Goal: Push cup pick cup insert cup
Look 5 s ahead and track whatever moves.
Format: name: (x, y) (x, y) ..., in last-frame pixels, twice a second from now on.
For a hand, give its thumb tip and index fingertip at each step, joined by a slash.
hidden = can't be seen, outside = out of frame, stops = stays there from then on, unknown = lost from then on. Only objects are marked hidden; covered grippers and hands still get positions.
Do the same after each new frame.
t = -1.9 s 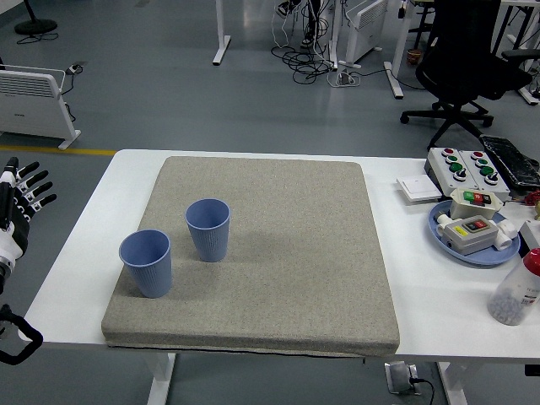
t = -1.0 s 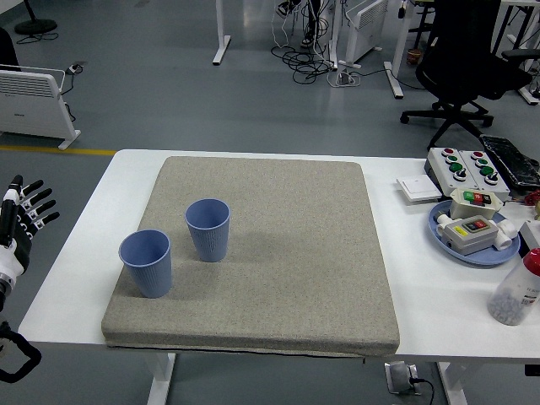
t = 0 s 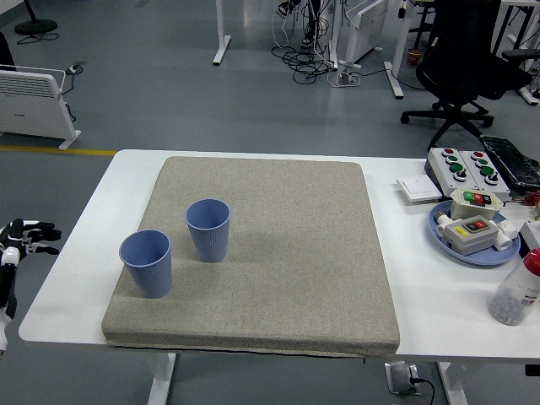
blue ribbed cup: (147, 262) (147, 262) (147, 262) (147, 262) (147, 262) (148, 261) (152, 250) (155, 238) (156, 229) (157, 224) (158, 223)
white and black robot hand: (19, 220)/(53, 225) (91, 267)/(115, 278) (137, 285)/(155, 298) (156, 288)/(171, 302) (158, 285)/(171, 299) (162, 281)/(173, 295) (168, 267)/(178, 279) (173, 253)/(182, 266) (173, 242)/(182, 254) (171, 233)/(180, 246) (169, 217)/(179, 229)

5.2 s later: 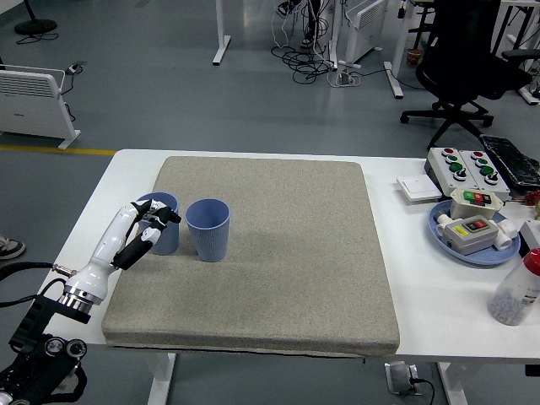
blue ribbed cup: (208, 229) (208, 229) (208, 229) (208, 229) (208, 229) (214, 226) (216, 224) (221, 204) (196, 165) (143, 164) (140, 174)
white and black robot hand: (168, 208)/(180, 219) (226, 219)/(217, 179) (231, 243)/(228, 180) (223, 246)/(226, 185) (209, 250)/(220, 194) (214, 245)/(224, 196) (219, 242)/(226, 193) (224, 223)/(230, 172) (199, 182)/(202, 129) (148, 181)/(148, 128) (145, 191)/(144, 140)

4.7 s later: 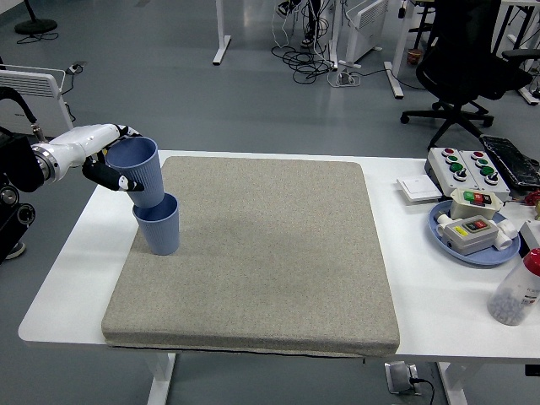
blue ribbed cup: (138, 170) (142, 177) (146, 182) (153, 200) (157, 212) stops
white and black robot hand: (143, 187)/(141, 136) (147, 194)/(146, 142) (151, 199)/(150, 148) (159, 195)/(152, 146) (166, 180)/(153, 127) (165, 133)/(134, 81) (62, 137)/(63, 107) (5, 172)/(30, 157) (26, 225)/(59, 217) (52, 233)/(83, 229) (61, 235)/(89, 231)

